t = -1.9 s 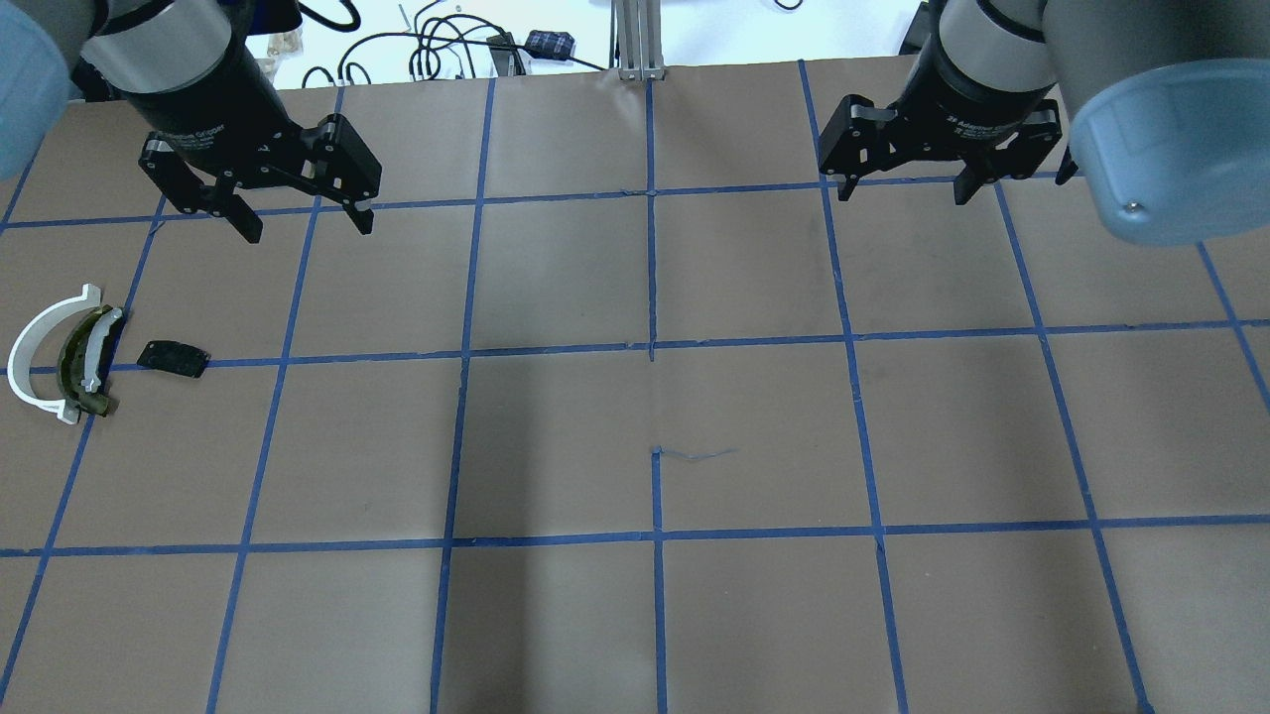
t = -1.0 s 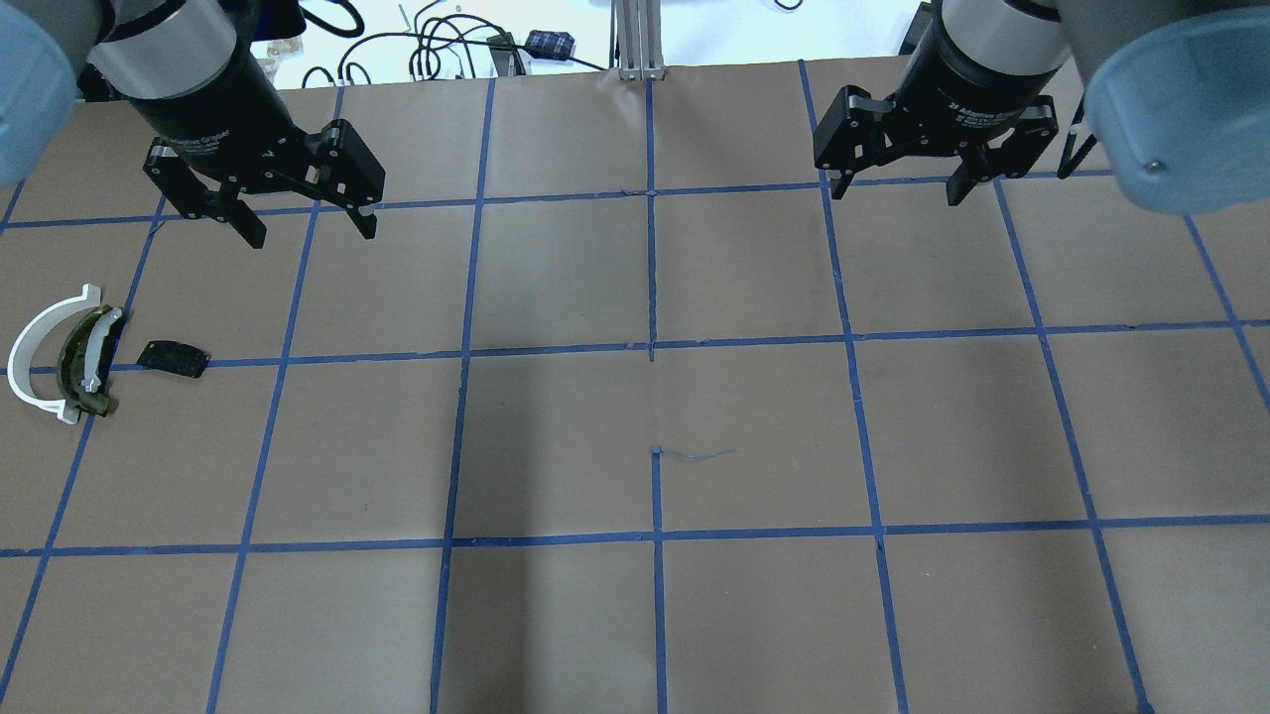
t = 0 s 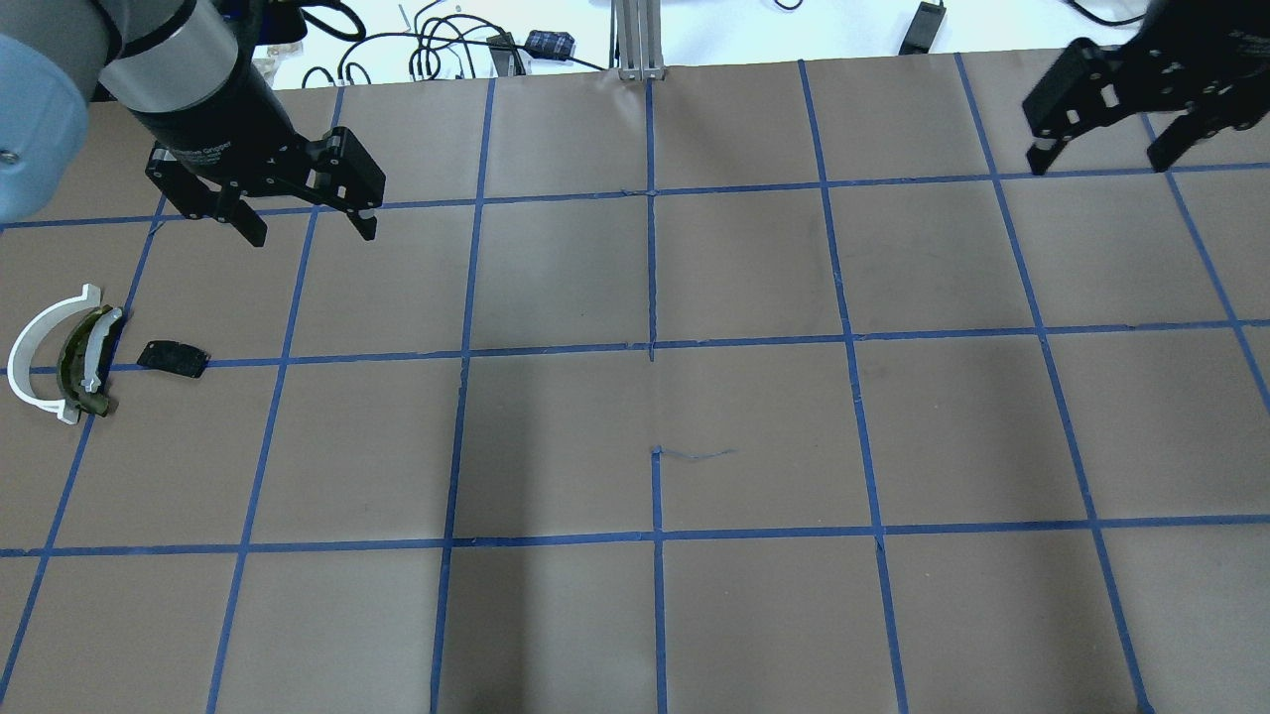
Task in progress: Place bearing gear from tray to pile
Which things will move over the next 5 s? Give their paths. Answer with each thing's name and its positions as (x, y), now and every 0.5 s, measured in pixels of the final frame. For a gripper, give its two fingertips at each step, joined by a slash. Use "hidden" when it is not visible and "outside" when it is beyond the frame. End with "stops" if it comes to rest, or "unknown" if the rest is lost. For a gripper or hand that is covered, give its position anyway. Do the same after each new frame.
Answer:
robot's right gripper: (1041, 166)/(1156, 161) (1258, 200)/outside outside outside outside outside outside outside outside outside outside

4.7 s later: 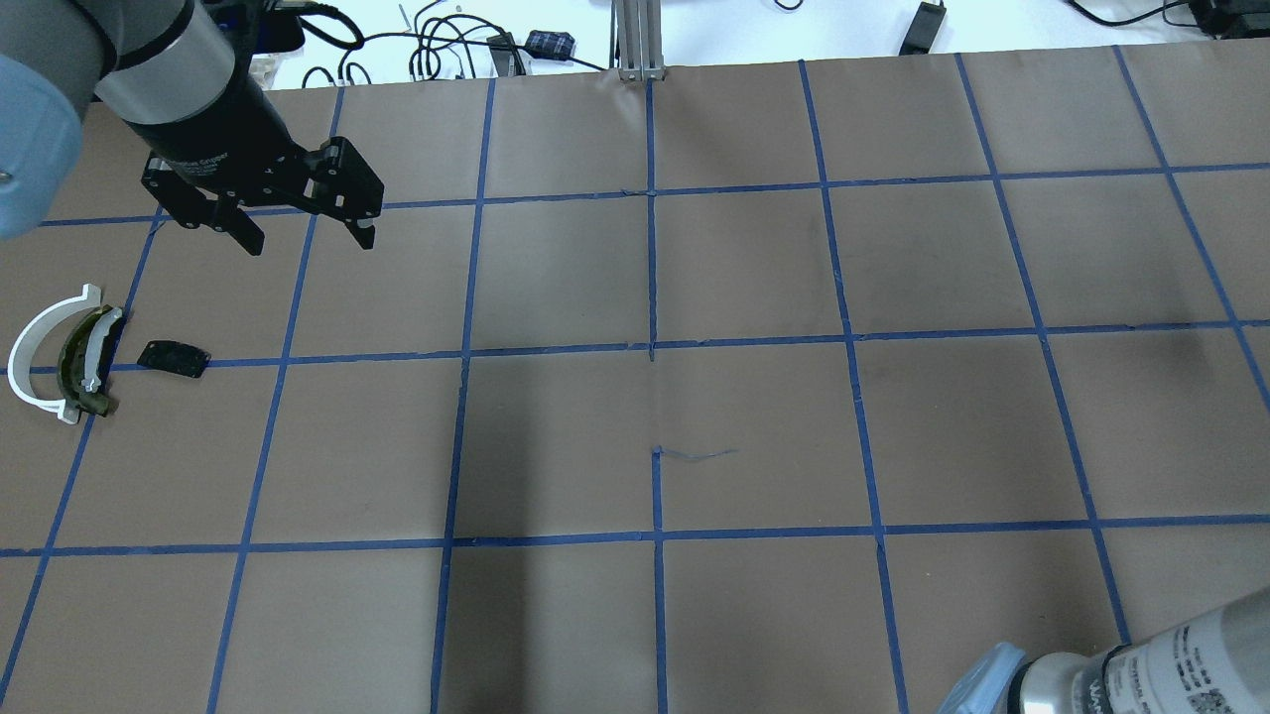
small black bearing gear: hidden (1173, 250) (1021, 246) (801, 278) (720, 299) (695, 313) (670, 327) stops
robot's left gripper: (266, 244)/(367, 239) (264, 244)/(366, 238) (259, 238)/(360, 230) (277, 232)/(377, 224) (311, 249)/(408, 240) (331, 247)/(420, 238) (443, 240)/(520, 231) (587, 287)/(657, 275) (644, 312)/(708, 301) (643, 326)/(706, 317) (656, 334)/(691, 329)
robot's right gripper: outside (1257, 258)/outside (1006, 249)/(1031, 247) (775, 275)/(796, 280) (669, 306)/(687, 313) (662, 291)/(708, 315) (837, 250)/(917, 270) (1133, 289)/(1213, 274) outside outside outside

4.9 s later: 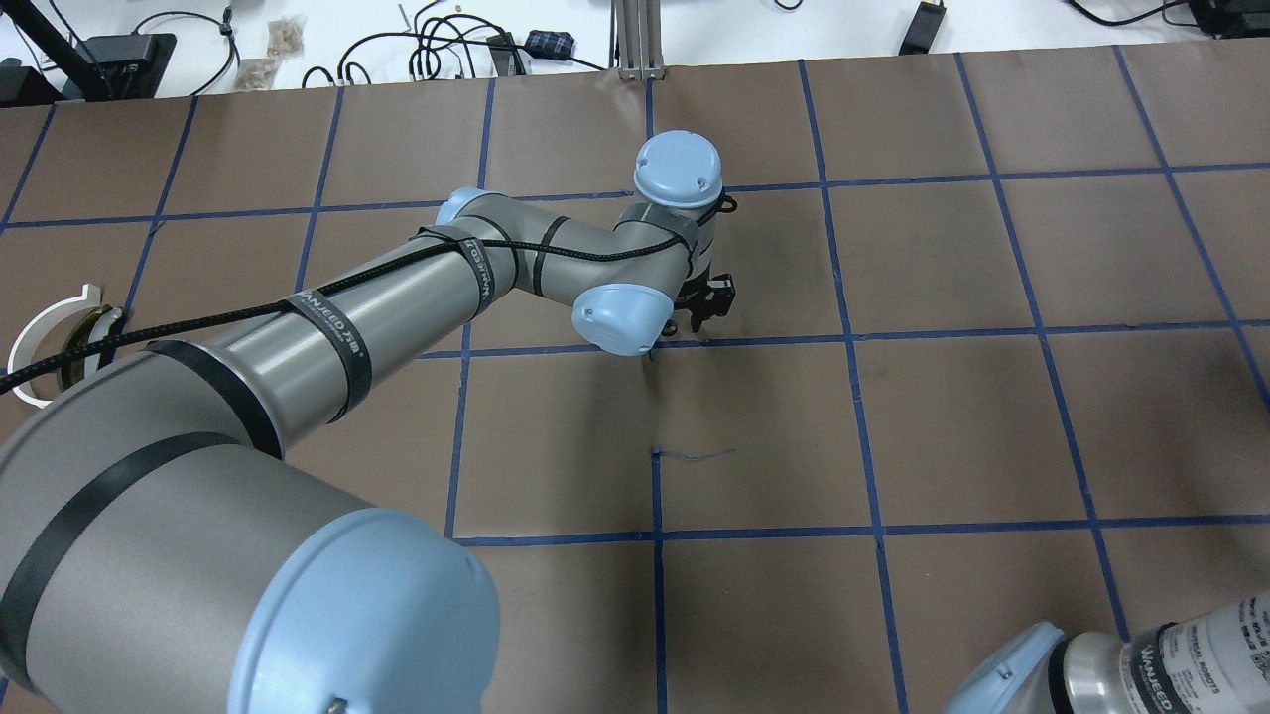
small black bearing gear: (669, 327) hidden hidden hidden hidden hidden (194, 405) stops
small black bearing gear: hidden hidden hidden hidden hidden hidden hidden hidden hidden (729, 248) (651, 289)
robot's left gripper: (653, 333)/(694, 328) (662, 322)/(684, 318) (527, 261)/(550, 259) (310, 300)/(334, 300) (198, 385)/(221, 384) (184, 401)/(208, 400) (169, 368)/(234, 365) (231, 282)/(305, 272) (336, 241)/(409, 223) (397, 251)/(467, 229) (429, 265)/(500, 244)
robot's right gripper: outside outside outside outside outside outside outside outside (991, 179)/(1012, 172) (719, 251)/(737, 248) (651, 287)/(670, 284)

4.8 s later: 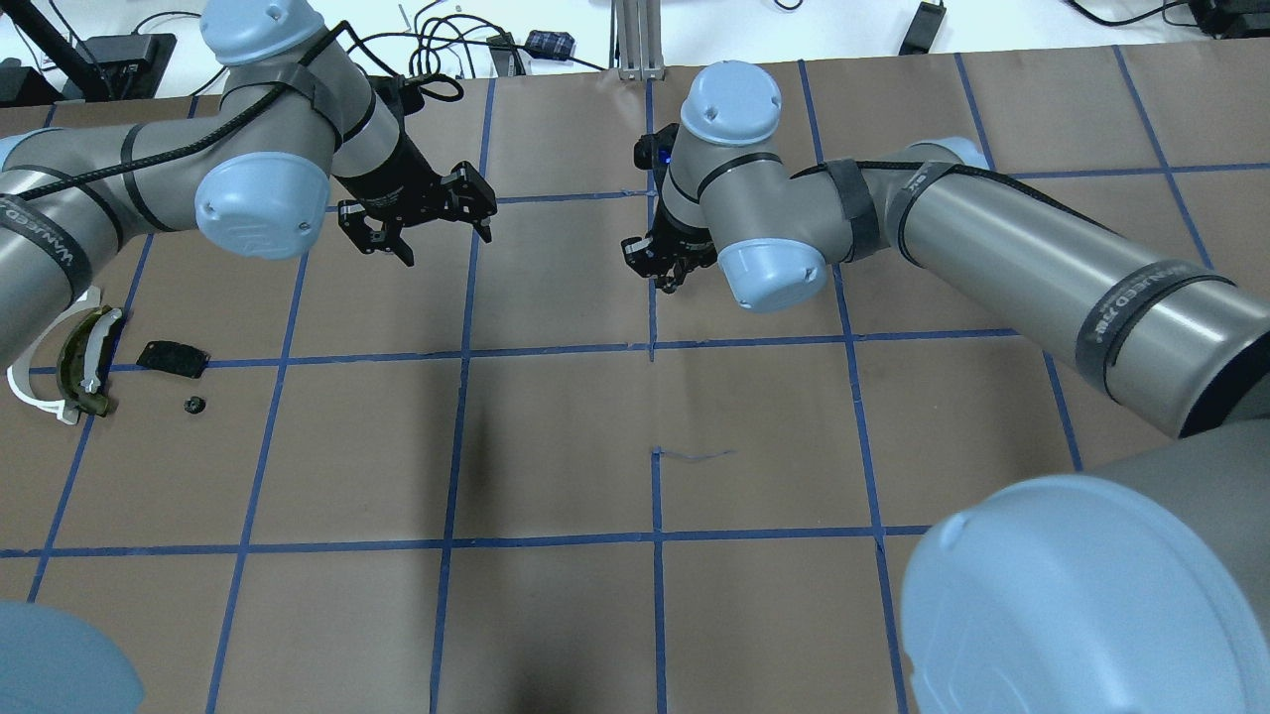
small black bearing gear: (663, 286) (634, 295) (631, 296) (631, 296) (631, 296) (631, 296) (628, 292) (615, 282) hidden hidden hidden
robot's left gripper: (415, 258)/(486, 237) (451, 276)/(522, 256) (513, 290)/(582, 270) (574, 298)/(639, 283) (591, 306)/(655, 294) (598, 298)/(655, 287) (620, 306)/(645, 301) (590, 286)/(612, 282) (418, 275)/(441, 275) (248, 354)/(270, 356) (207, 408)/(229, 408)
robot's right gripper: (664, 283)/(681, 280) (645, 272)/(691, 269) (795, 186)/(884, 191) (939, 188)/(1050, 199) (925, 189)/(1036, 205) (875, 193)/(985, 199) (871, 192)/(980, 194) (872, 188)/(982, 189) (872, 184)/(981, 184) (869, 180)/(978, 181) (860, 177)/(967, 180)

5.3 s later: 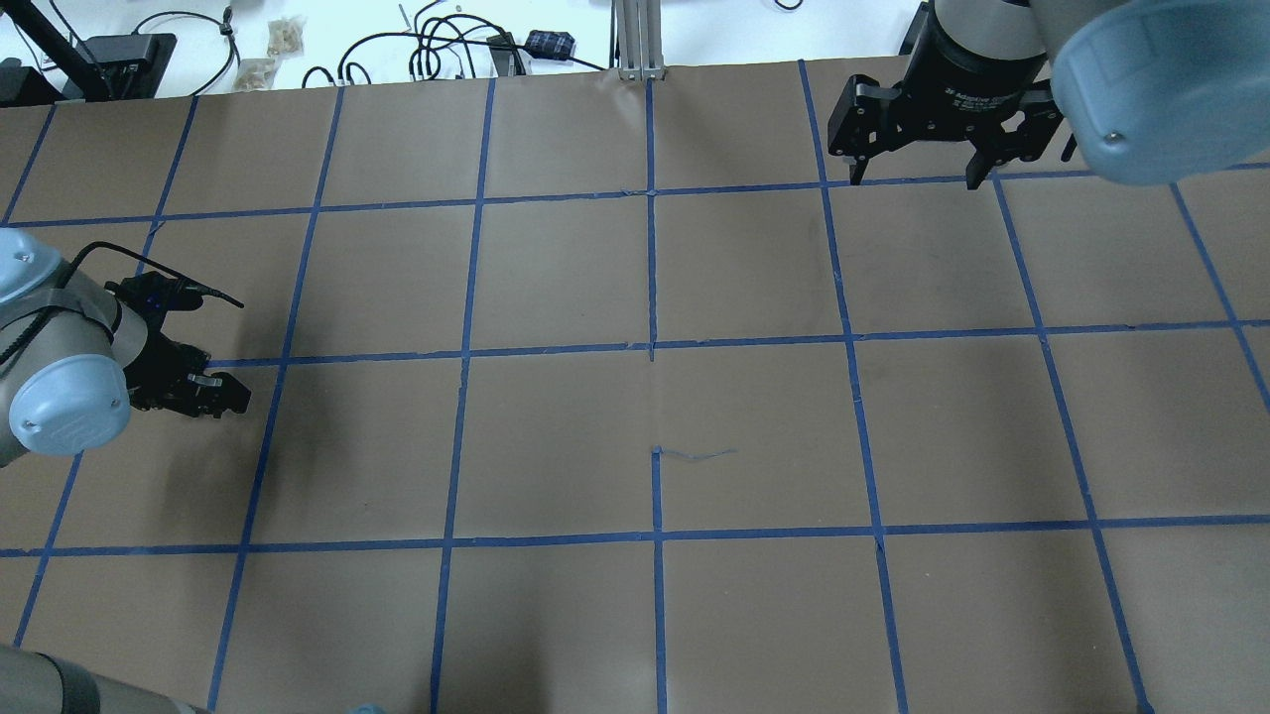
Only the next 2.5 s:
robot's left gripper: (207, 413)/(229, 414) (207, 410)/(228, 411) (184, 393)/(236, 395) (183, 318)/(259, 322) (256, 231)/(350, 228) (301, 236)/(405, 235)

